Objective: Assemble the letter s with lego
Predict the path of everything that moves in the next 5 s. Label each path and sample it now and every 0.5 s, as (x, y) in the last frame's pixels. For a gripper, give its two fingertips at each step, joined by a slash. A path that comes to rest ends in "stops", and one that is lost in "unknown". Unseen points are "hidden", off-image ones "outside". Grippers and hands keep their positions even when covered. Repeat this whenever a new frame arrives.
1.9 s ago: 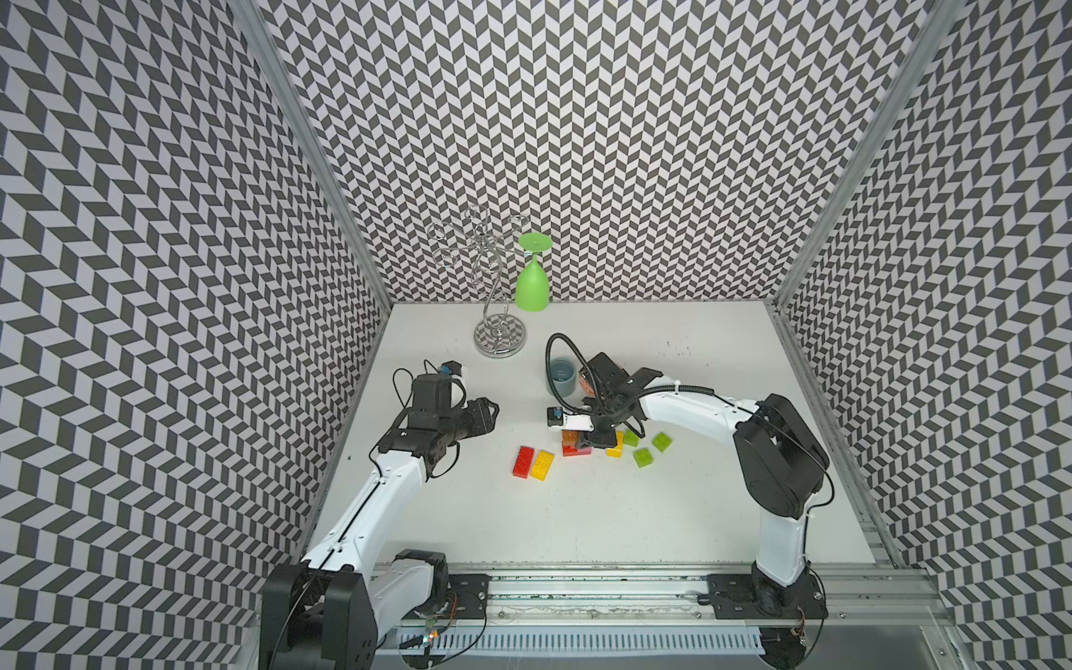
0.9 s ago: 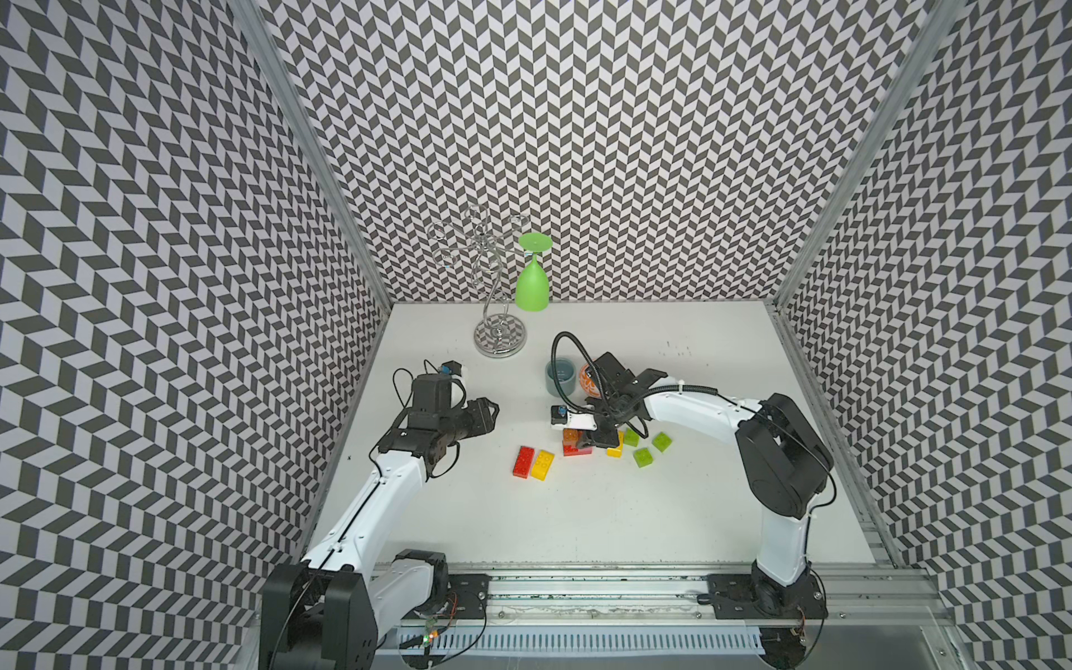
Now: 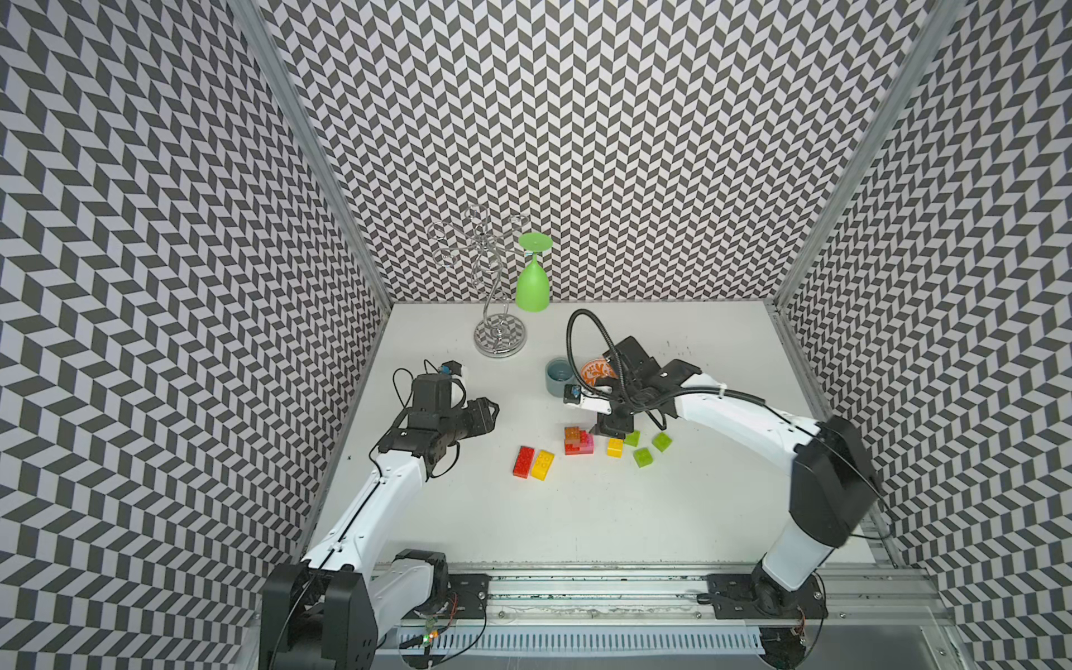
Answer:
yellow lego brick: (615, 444) (615, 444) hidden hidden hidden hidden hidden hidden (565, 529) stops
right gripper: (593, 434)/(596, 422) (611, 424)/(600, 403) (608, 445)/(604, 424) (602, 452)/(606, 434) (603, 455)/(612, 440) (604, 456)/(615, 442) (605, 460)/(616, 447) (596, 500)/(600, 484) (580, 536)/(579, 515) (576, 547)/(577, 520) (582, 552)/(586, 511)

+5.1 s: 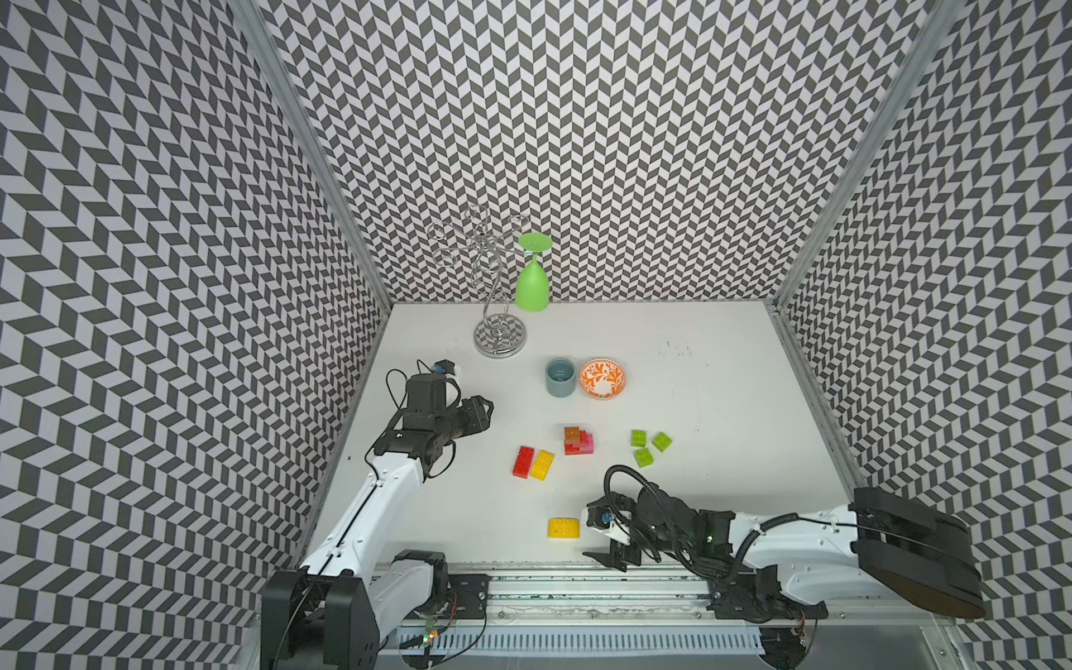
yellow lego brick: (563, 528) (563, 528) (563, 528) (562, 527) (570, 500) (591, 436) (596, 427) (587, 428) stops
left gripper: (492, 404)/(489, 420) (492, 404)/(489, 420) (492, 404)/(489, 420) (492, 404)/(489, 420) (507, 407)/(504, 421) (542, 414)/(540, 423) (563, 421)/(560, 428) (567, 428)/(564, 435) (573, 427)/(571, 434) stops
right gripper: (583, 553)/(588, 509) (575, 547)/(581, 514) (571, 545)/(575, 517) (569, 539)/(572, 520) (577, 510)/(580, 496) (599, 446)/(602, 432) (603, 436)/(606, 421) (594, 436)/(597, 421) stops

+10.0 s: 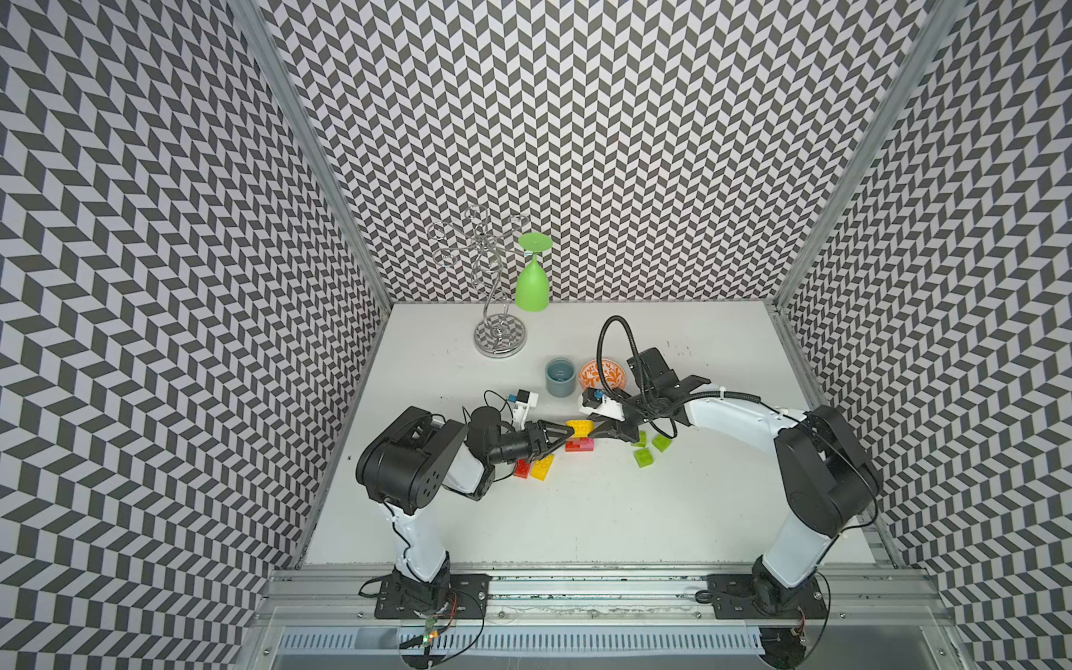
red and pink lego piece: (580, 442) (595, 437) stops
left gripper: (574, 429)/(573, 434) (573, 431)/(569, 440) (571, 432)/(565, 442) (571, 420)/(566, 428) (578, 420)/(573, 432) (568, 420)/(564, 435) (543, 405)/(537, 422) (518, 390)/(509, 410) (511, 395)/(503, 412) (509, 398)/(501, 415) (517, 401)/(509, 419)
right gripper: (588, 435)/(591, 419) (588, 432)/(590, 412) (586, 429)/(590, 407) (604, 407)/(609, 386) (635, 387)/(651, 371) (639, 392)/(662, 382) (608, 413)/(621, 401) (577, 434)/(581, 421) (573, 446)/(578, 431) stops

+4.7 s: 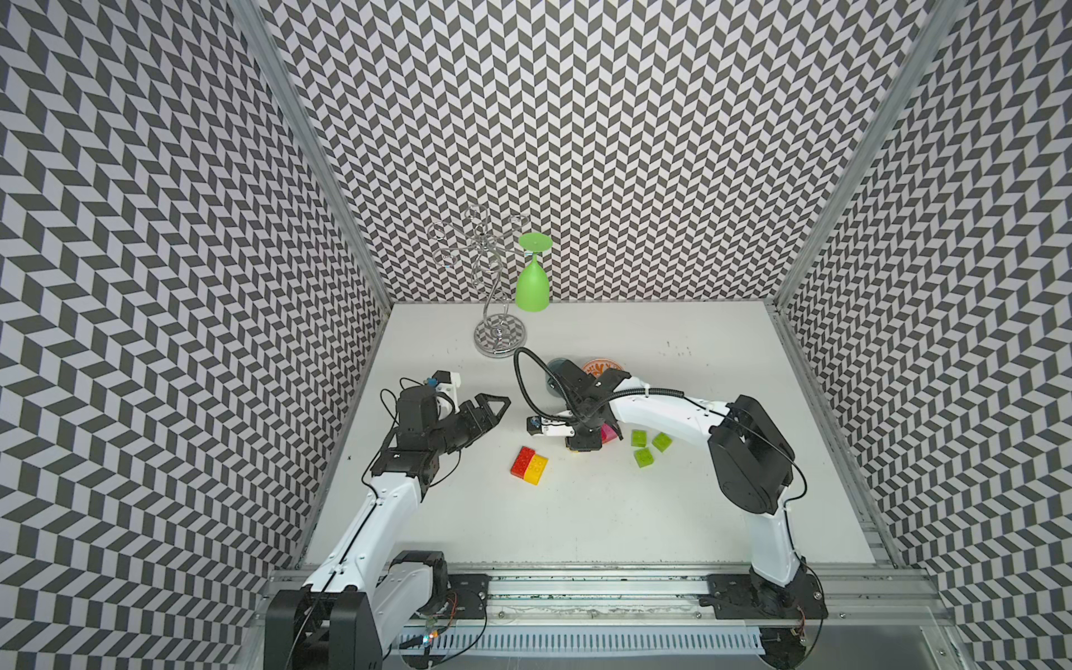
yellow lego brick: (574, 442) (572, 428) (570, 415) (565, 411) (562, 414) (560, 419) (558, 426) (557, 427) (557, 425) (563, 414) (569, 430)
left gripper: (511, 399)/(503, 415) (523, 404)/(515, 422) (535, 409)/(528, 429) (546, 407)/(544, 427) (552, 407)/(550, 428) (554, 410)/(551, 432) (554, 417)/(551, 438) (552, 419)/(551, 439) (553, 418)/(551, 436) (563, 407)/(558, 422) (569, 424)/(565, 432)
right gripper: (573, 449)/(580, 434) (571, 436)/(579, 419) (570, 423)/(578, 405) (566, 419)/(574, 399) (564, 421)/(571, 401) (560, 425)/(569, 407) (558, 431)/(566, 412) (558, 434)/(565, 413) (558, 434)/(564, 409) (558, 425)/(559, 394) (566, 419)/(574, 402)

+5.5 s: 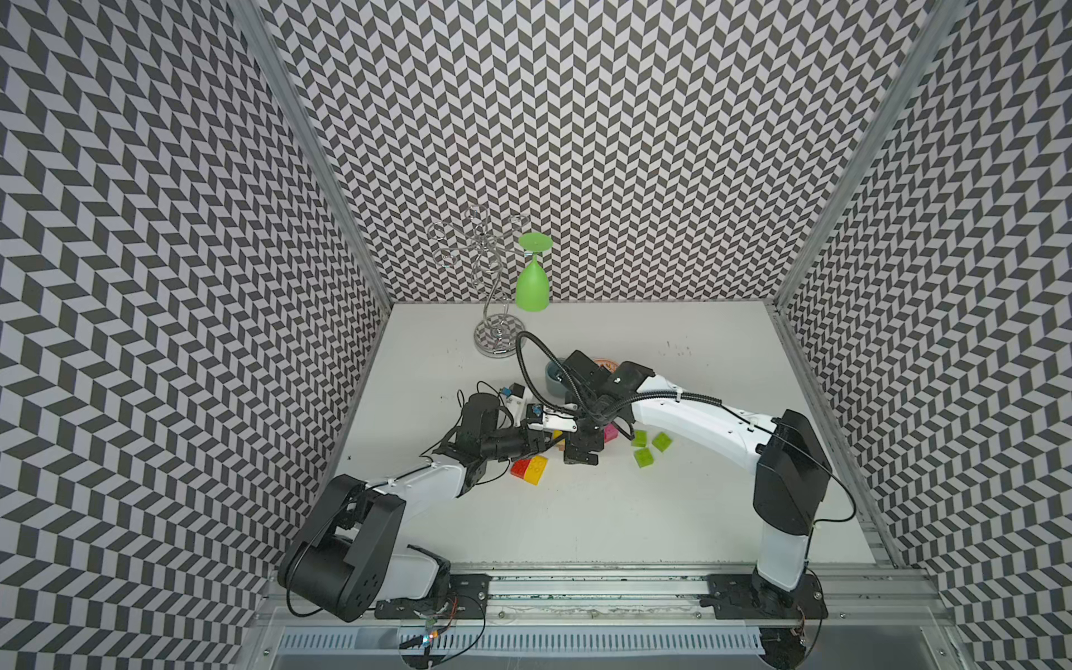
yellow lego brick: (565, 435) (565, 435) (566, 435) (566, 434) (565, 433) (563, 432) (561, 432) (561, 432) (560, 432) (592, 401) (633, 363)
left gripper: (566, 429)/(561, 439) (567, 428)/(562, 438) (569, 427)/(565, 435) (568, 426)/(564, 435) (565, 425)/(561, 435) (562, 423)/(558, 437) (558, 419)/(556, 439) (558, 419)/(556, 439) (555, 417)/(553, 440) (573, 416)/(569, 436) (597, 414)/(589, 430)
right gripper: (566, 461)/(566, 439) (570, 456)/(572, 435) (574, 454)/(579, 433) (568, 455)/(576, 431) (567, 454)/(572, 429) (562, 446)/(567, 425) (560, 443)/(565, 424) (559, 442)/(565, 424) (559, 442)/(563, 424) (590, 414)/(596, 395) (627, 379)/(638, 359)

